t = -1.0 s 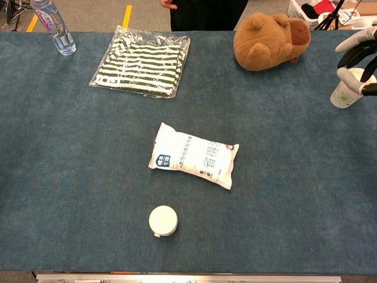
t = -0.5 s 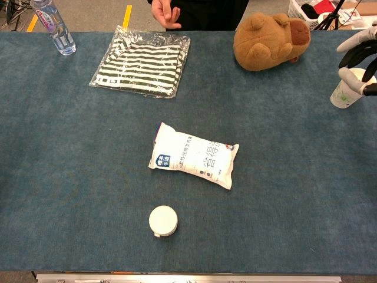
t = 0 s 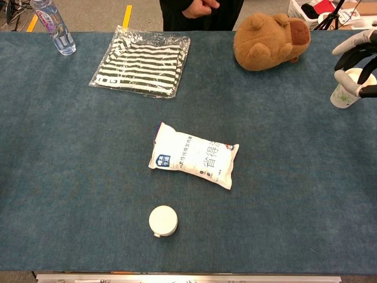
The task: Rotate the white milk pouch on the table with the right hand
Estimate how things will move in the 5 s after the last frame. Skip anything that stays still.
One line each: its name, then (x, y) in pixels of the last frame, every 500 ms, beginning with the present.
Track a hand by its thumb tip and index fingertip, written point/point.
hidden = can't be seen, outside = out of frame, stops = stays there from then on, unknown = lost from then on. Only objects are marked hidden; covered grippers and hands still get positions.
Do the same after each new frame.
right robot hand: (336, 73)/(333, 53) (327, 77)/(324, 57) (313, 87)/(312, 62) (266, 124)/(255, 89) (240, 145)/(216, 113) (243, 158)/(213, 128) (240, 164)/(217, 132) (225, 172)/(207, 136) (223, 177)/(209, 143) (223, 170)/(211, 143) (221, 171)/(213, 149)

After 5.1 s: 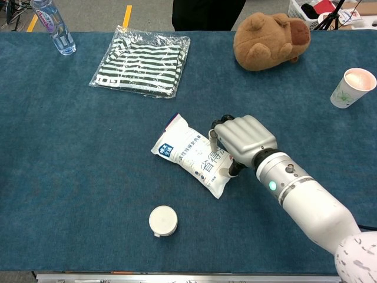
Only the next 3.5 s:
right robot hand: (220, 172)/(214, 150) (224, 176)/(208, 141) (224, 176)/(212, 149) (225, 175)/(213, 145) (238, 163)/(211, 108) (271, 133)/(246, 82) (338, 124)/(324, 77) (366, 127)/(359, 79)

